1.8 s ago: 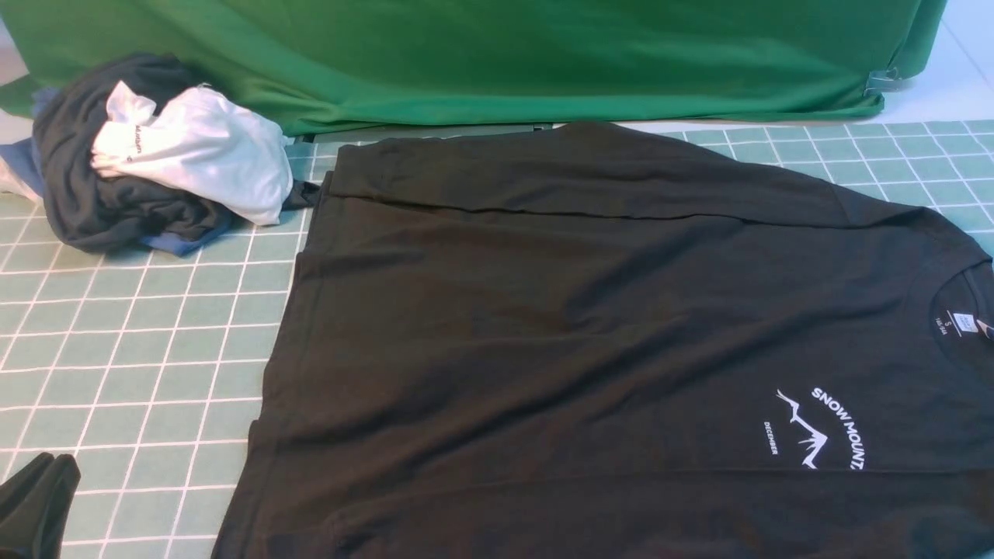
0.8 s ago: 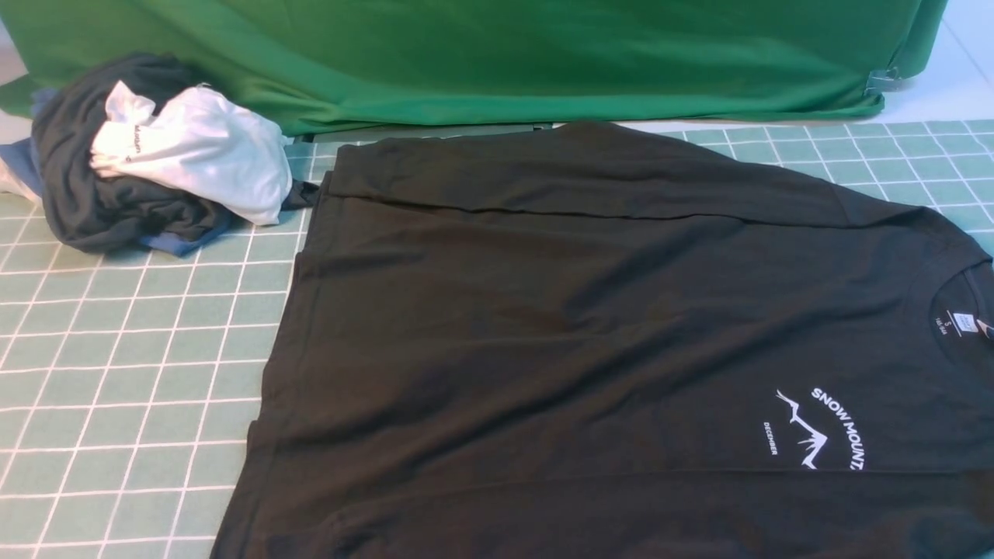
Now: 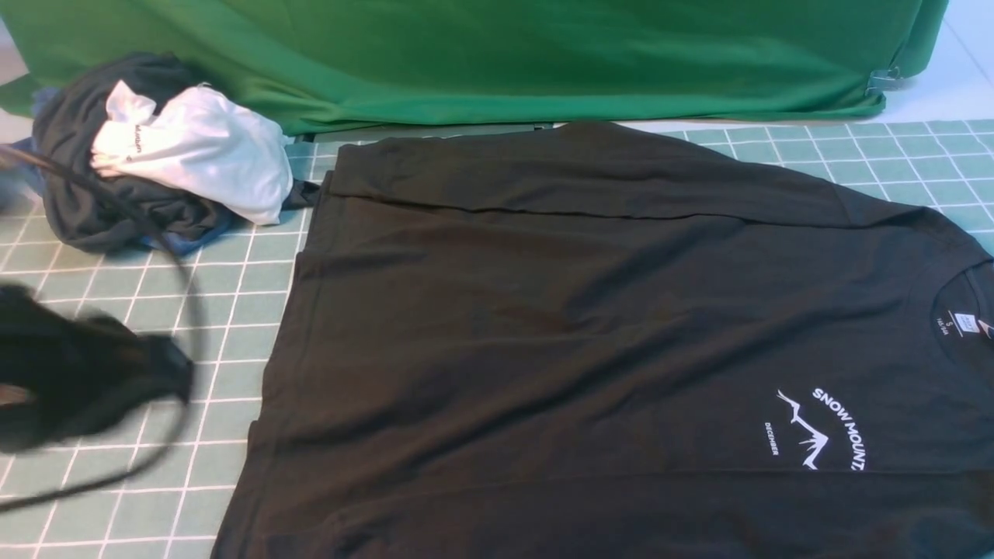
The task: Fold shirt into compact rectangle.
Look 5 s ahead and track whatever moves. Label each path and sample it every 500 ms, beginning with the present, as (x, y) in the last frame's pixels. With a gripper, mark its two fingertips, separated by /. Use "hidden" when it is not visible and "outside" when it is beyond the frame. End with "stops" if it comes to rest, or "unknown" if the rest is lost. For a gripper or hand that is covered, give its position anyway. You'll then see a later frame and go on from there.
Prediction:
robot's left gripper: (175, 374)/(177, 373) (282, 550)/(283, 550) (269, 525)/(331, 541) (290, 549)/(295, 551) (308, 391)/(310, 391) (302, 204)/(304, 205) (315, 267)/(336, 272) (291, 176)/(347, 177) (340, 169)/(378, 154) (368, 191)/(400, 173) (379, 171)/(381, 170)
robot's right gripper: outside outside outside (978, 359)/(980, 358) (977, 323)/(980, 321) (974, 310)/(982, 307) (973, 310)/(983, 307) (972, 311)/(984, 308) stops

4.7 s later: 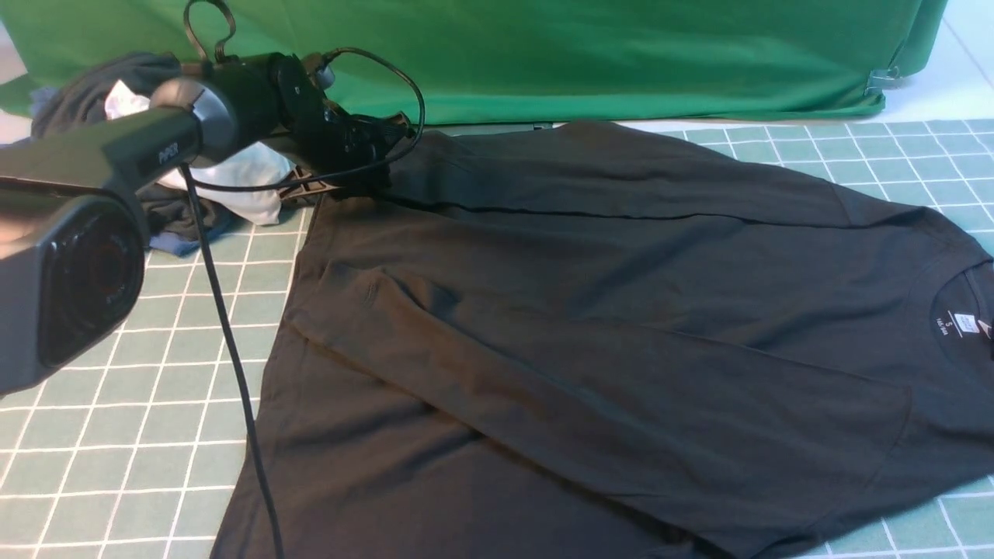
black long-sleeve shirt: (606, 357) (606, 359) (606, 363) (606, 369) (606, 372) (606, 374) (606, 374) (606, 374) (606, 374) (603, 376) (596, 380)
robot's left gripper: (378, 187)/(388, 181) (375, 148)/(377, 148) (362, 112)/(364, 112) (359, 162)/(361, 162) (336, 354)/(338, 354) (316, 433)/(349, 432) (250, 436)/(327, 440) outside outside outside outside
robot's right gripper: (970, 318)/(985, 314) (973, 321)/(989, 317) outside (989, 298)/outside (983, 298)/outside (980, 295)/(992, 293) (978, 288)/(992, 286) (976, 275)/(991, 272) (976, 283)/(992, 280) (847, 475)/(858, 465) outside/(810, 536)

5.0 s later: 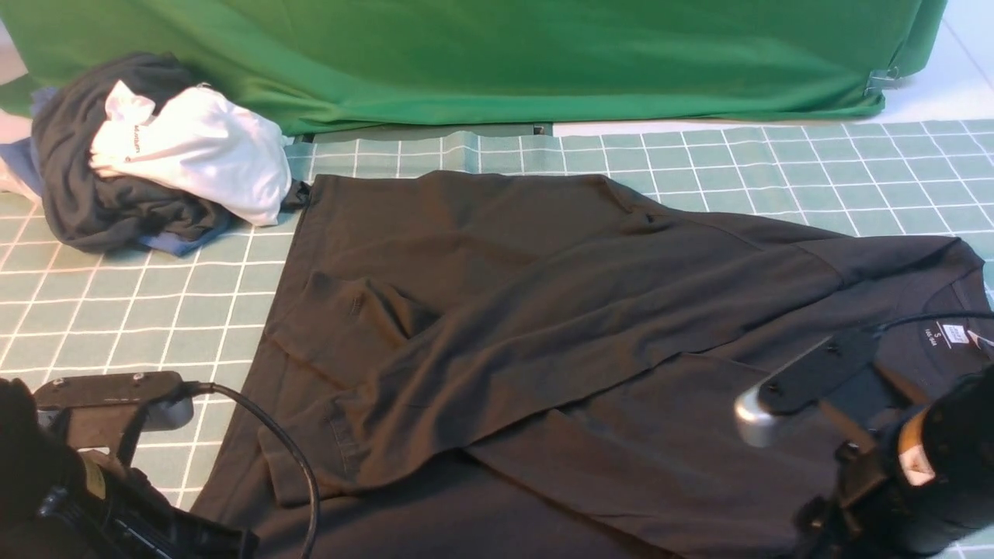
black long-sleeve shirt: (596, 380) (596, 380) (596, 384) (606, 340) (603, 304) (598, 283) stops
robot's left gripper: outside outside outside (184, 390)/(186, 390) (256, 209)/(257, 208) (294, 181)/(295, 181) (250, 174)/(274, 172) (386, 172)/(389, 172) (503, 235)/(504, 236) (439, 142)/(440, 142) (445, 174)/(447, 174)
robot's right gripper: outside/(810, 536) outside/(779, 545) outside (797, 445)/(801, 443) (752, 255)/(755, 254) (678, 216)/(680, 214) (655, 196)/(681, 186) (714, 119)/(717, 117) (717, 127)/(717, 127) (853, 119)/(855, 119) (850, 236)/(889, 234)

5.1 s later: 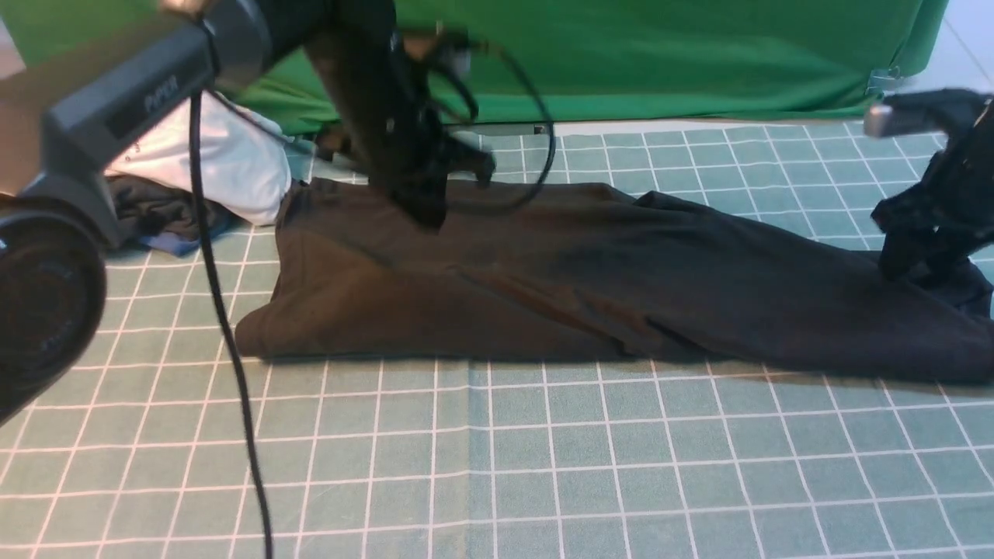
black long-sleeve shirt: (598, 281) (598, 283) (605, 281) (603, 283) (603, 283) (607, 286) (613, 290) (617, 292) (617, 292) (614, 288) (604, 277)
robot's left gripper: (435, 227)/(436, 227) (394, 336)/(396, 336) (383, 340)/(384, 340) (385, 334)/(386, 334) (371, 319)/(372, 320) (363, 344)/(364, 344) (360, 315)/(361, 315) (312, 181)/(321, 181) (327, 193)/(370, 196) (337, 173)/(339, 173) (340, 132)/(344, 133)
robot's right gripper: (837, 256)/(875, 254) (836, 274)/(843, 273) (869, 216)/(870, 216) (869, 213)/(905, 205) (990, 256)/(992, 256) (933, 311)/(979, 323) outside (979, 276)/outside (921, 240)/(981, 237) (899, 216)/(948, 214) (888, 197)/(936, 194)

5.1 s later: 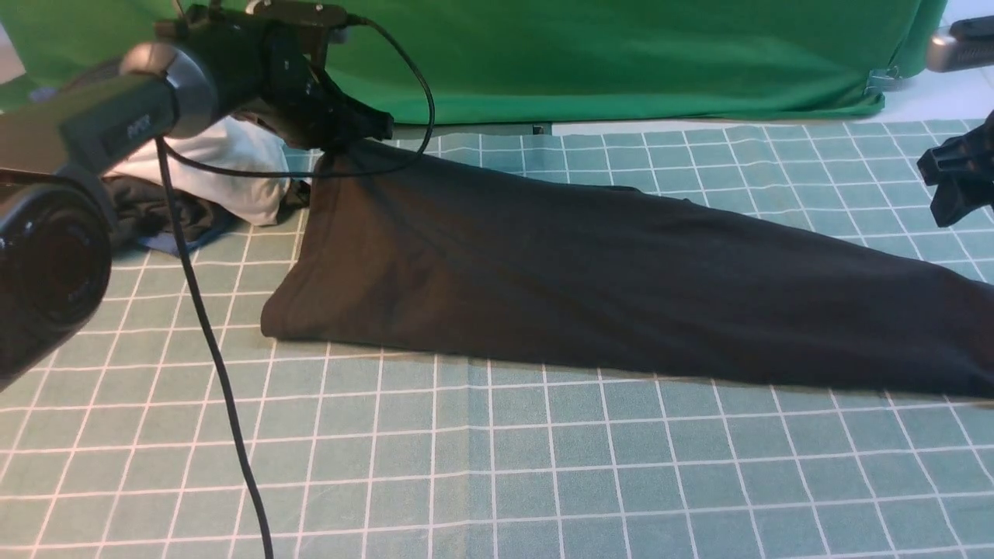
black long-sleeve shirt: (603, 275) (606, 279) (606, 279) (606, 279) (606, 282) (601, 299) (576, 328) (559, 332) (578, 331) (606, 327) (554, 327)
robot's left gripper: (338, 139)/(345, 140) (273, 118)/(307, 124) (301, 251)/(302, 251) (269, 272)/(284, 272) (270, 329)/(345, 324) (280, 336)/(285, 336) (224, 401)/(236, 401) (145, 399)/(218, 407) (153, 307)/(155, 307) outside (48, 314)/(51, 314)
robot's right gripper: (889, 197)/(937, 194) outside (961, 300)/outside (931, 326)/(991, 346) (930, 329)/(990, 349) (937, 325)/outside (958, 286)/outside (880, 299)/(943, 306) (903, 321)/(907, 322) (967, 179)/(971, 179) (591, 150)/(595, 150)

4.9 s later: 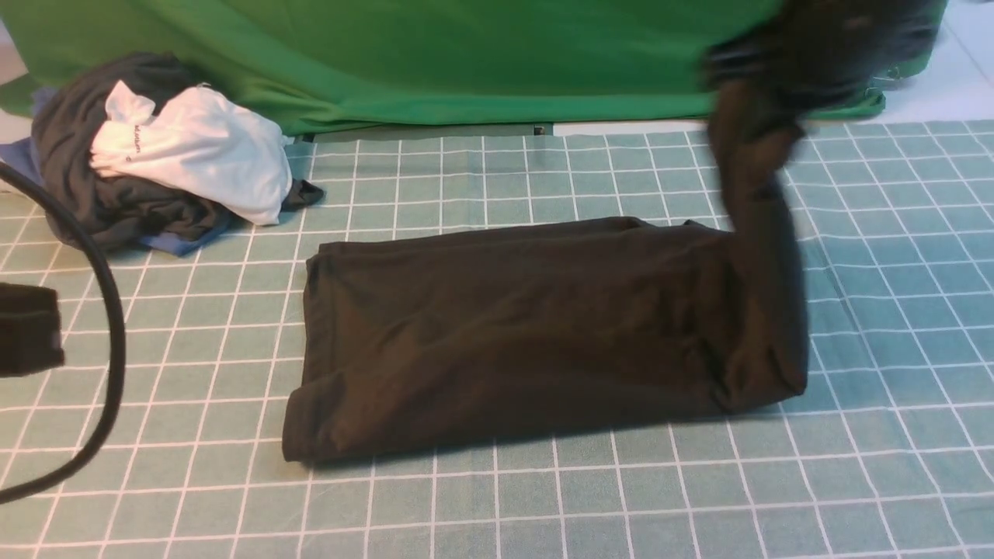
black long-sleeve shirt: (565, 325) (509, 339) stops
robot's left gripper: (35, 309)/(38, 309) (53, 318)/(55, 318) (53, 318)/(56, 318) (224, 344)/(226, 344) (413, 382)/(415, 382) (400, 415)/(402, 415) (340, 307)/(342, 308) (159, 362)/(161, 363) (124, 385)/(126, 386) (126, 387)/(128, 388) (1, 360)/(4, 361)
robot's right gripper: (678, 123)/(681, 123) (360, 293)/(366, 292) (242, 357)/(313, 347) (582, 141)/(582, 140) (896, 196)/(896, 196) outside outside outside outside outside outside

